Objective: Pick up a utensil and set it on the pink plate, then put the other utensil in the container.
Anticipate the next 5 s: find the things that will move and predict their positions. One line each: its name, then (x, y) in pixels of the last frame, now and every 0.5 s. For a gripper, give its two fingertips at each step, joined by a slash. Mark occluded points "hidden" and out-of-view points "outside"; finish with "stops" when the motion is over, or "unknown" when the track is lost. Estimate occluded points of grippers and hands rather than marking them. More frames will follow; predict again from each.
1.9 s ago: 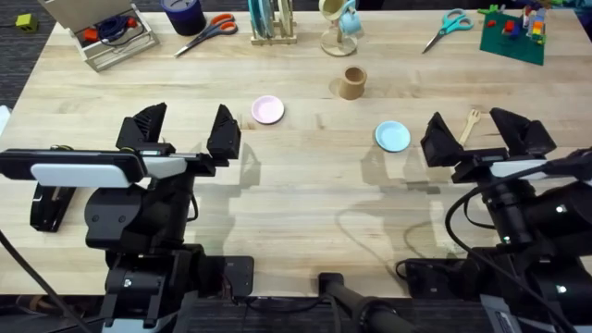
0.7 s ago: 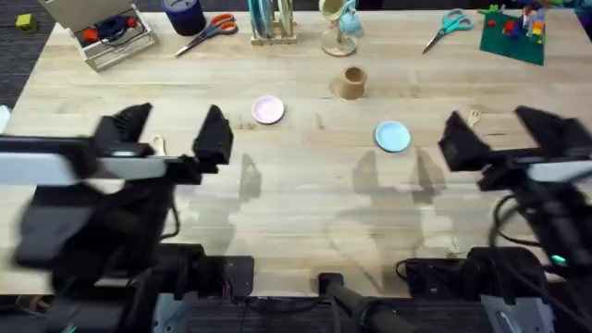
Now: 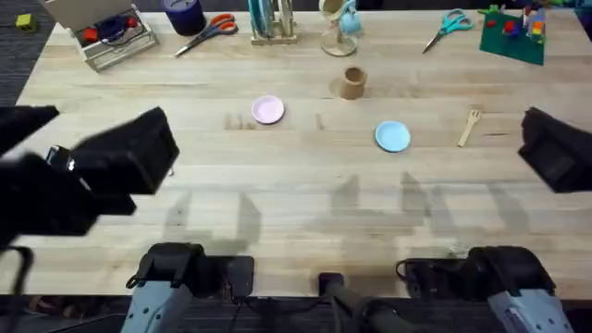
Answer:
robot's left gripper: (53, 107)/(148, 107) (58, 87)/(151, 87) (73, 76)/(160, 77) (89, 109)/(168, 104) (157, 153)/(207, 138) (167, 173)/(210, 154) (149, 173)/(191, 149) (153, 169)/(192, 148) (151, 158)/(188, 136) (152, 157)/(188, 137) (163, 148)/(179, 140)
robot's right gripper: (538, 109)/outside (556, 94)/outside (523, 94)/outside stops

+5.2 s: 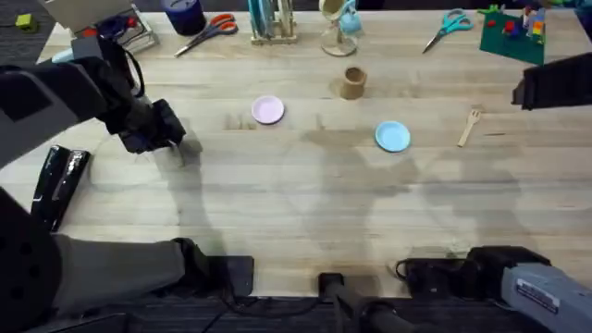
wooden spoon: (174, 146) (172, 143) (145, 91) (191, 68) (225, 68) (247, 75) (265, 84) (265, 96) (266, 107) stops
robot's left gripper: (172, 142)/(172, 142) (169, 139)/(169, 139) (146, 87)/(146, 87) (191, 55)/(191, 55) (228, 56)/(229, 56) (253, 70)/(253, 70) (267, 77)/(267, 77) (268, 93)/(268, 93) (270, 105)/(270, 105) stops

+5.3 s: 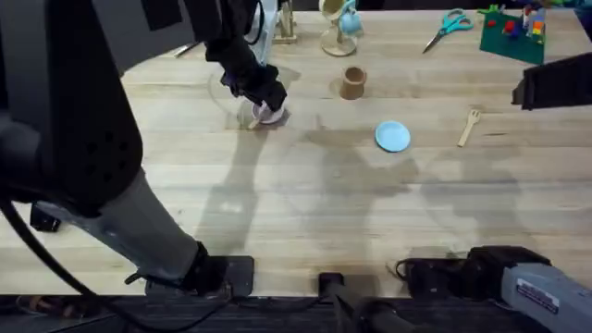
robot's left gripper: (264, 103)/(273, 106) (257, 105)/(276, 111) (237, 78)/(277, 91) (226, 89)/(267, 103) (216, 81)/(261, 104) (233, 60)/(277, 94) (271, 75)/(303, 107) (281, 75)/(310, 107) (295, 84)/(321, 117) stops
robot's right gripper: (521, 94)/outside (521, 94)/outside (521, 94)/outside (521, 94)/outside (521, 94)/outside (521, 94)/outside (521, 94)/outside (521, 93)/outside (509, 91)/(582, 108) (517, 77)/(587, 103) (498, 77)/(558, 100)

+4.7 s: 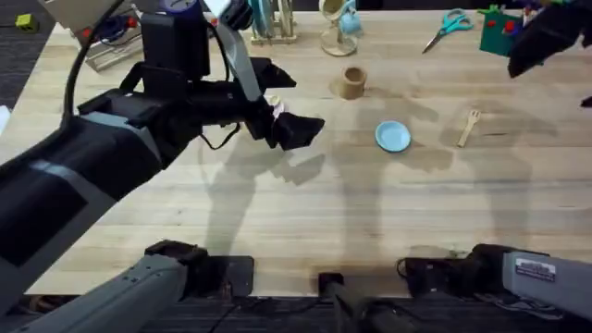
wooden fork: (469, 128) (469, 128) (469, 128) (469, 128) (469, 128) (468, 127) (462, 124) (477, 109) (509, 58) (508, 13) hidden
robot's right gripper: (519, 71)/(586, 98) (483, 84)/(538, 105) (459, 108)/(504, 128) (452, 105)/(491, 125) (447, 112)/(485, 131) (452, 115)/(472, 125) (464, 121)/(464, 121) (469, 120)/(469, 120) (523, 43)/(523, 43) outside outside

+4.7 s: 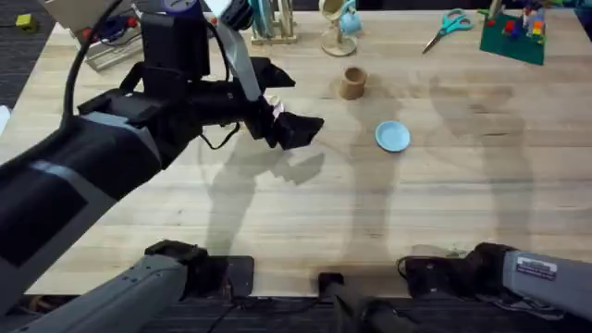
wooden fork: (498, 3) hidden hidden (404, 0) (392, 5) (377, 32) (369, 44) (362, 51) (360, 54) (358, 57) (356, 61)
robot's right gripper: outside outside outside outside outside (381, 27)/(381, 27) (365, 42)/(365, 42) (363, 44)/(363, 44) (362, 47)/(362, 47) (362, 46)/(362, 46) (359, 55)/(359, 55)

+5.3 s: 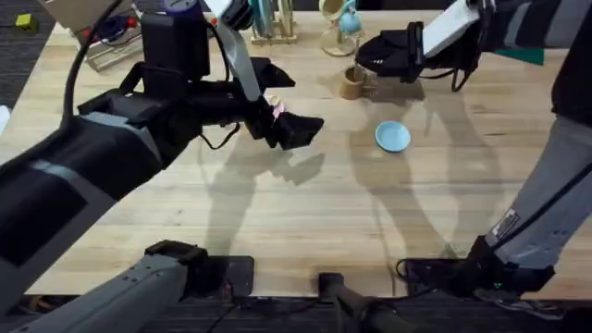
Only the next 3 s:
wooden fork: (356, 61) (351, 65) (349, 71) stops
robot's left gripper: (295, 84)/(320, 117) (295, 84)/(320, 117) (295, 84)/(320, 117) (295, 84)/(320, 117) (295, 84)/(320, 117) (295, 84)/(320, 117) (283, 98)/(313, 130)
robot's right gripper: (359, 55)/(359, 55) (359, 59)/(359, 50) (359, 64)/(359, 45) (362, 45)/(362, 18) outside (410, 20)/outside (470, 107)/(505, 67)

